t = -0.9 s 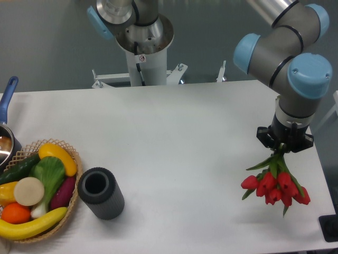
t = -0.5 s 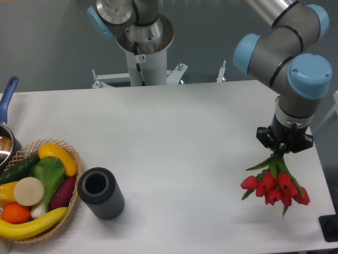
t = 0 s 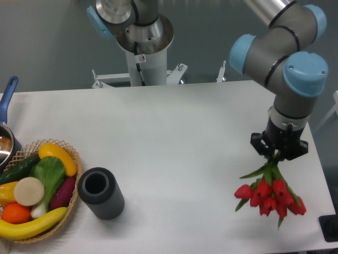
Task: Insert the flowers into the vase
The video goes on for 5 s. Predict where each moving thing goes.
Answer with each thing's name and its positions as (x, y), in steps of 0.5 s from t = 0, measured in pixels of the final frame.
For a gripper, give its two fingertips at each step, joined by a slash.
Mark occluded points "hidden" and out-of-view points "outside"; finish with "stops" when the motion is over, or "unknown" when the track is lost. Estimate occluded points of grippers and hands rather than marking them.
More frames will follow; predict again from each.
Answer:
red tulip bouquet: (271, 192) (238, 211) (153, 208) (86, 184) (44, 170) (35, 170) (40, 177) (46, 182) (53, 183) (61, 182) (69, 182)
gripper: (273, 161)/(273, 161) (236, 185)/(236, 185) (160, 189)/(160, 189) (100, 170)/(100, 170) (62, 172)/(62, 172) (62, 170)/(62, 170) (66, 176)/(65, 175) (73, 184)/(70, 178) (78, 188)/(72, 177) (86, 191)/(71, 166) (97, 188)/(78, 158)

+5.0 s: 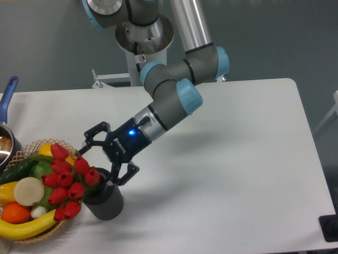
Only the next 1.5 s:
gripper: (97, 188)/(78, 158) (122, 173)/(100, 145) (194, 167)/(163, 147) (272, 154)/(237, 150)

